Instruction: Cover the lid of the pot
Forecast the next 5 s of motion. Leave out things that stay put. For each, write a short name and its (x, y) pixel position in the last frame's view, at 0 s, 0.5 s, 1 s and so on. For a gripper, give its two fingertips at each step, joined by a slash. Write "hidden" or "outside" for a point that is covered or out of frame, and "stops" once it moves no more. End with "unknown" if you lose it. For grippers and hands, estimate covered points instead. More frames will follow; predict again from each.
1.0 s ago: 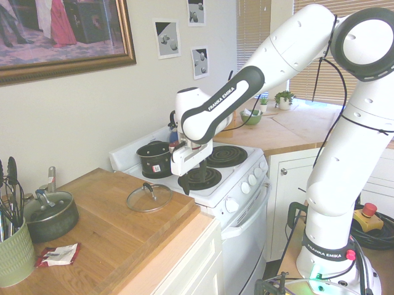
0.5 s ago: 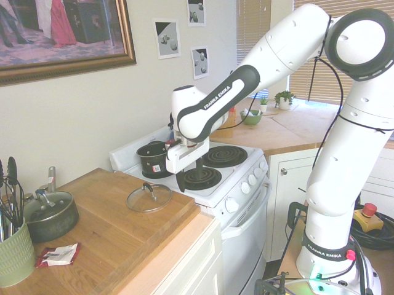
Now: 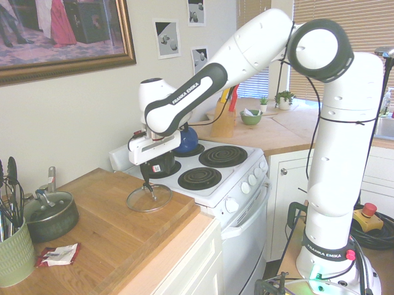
glass lid with black handle: (149, 197) (149, 197) (149, 197) (149, 197) (149, 197) (145, 180) (157, 150) (155, 141) (151, 144) (154, 149) (154, 149)
robot gripper: (147, 184)/(168, 173) (143, 188)/(161, 179) (139, 192)/(154, 185) (139, 193)/(150, 188) (142, 190)/(148, 187) (141, 173)/(145, 171) (152, 143)/(157, 142) (150, 134)/(155, 133) (146, 138)/(150, 136) (148, 144)/(152, 142) (149, 145)/(153, 143)

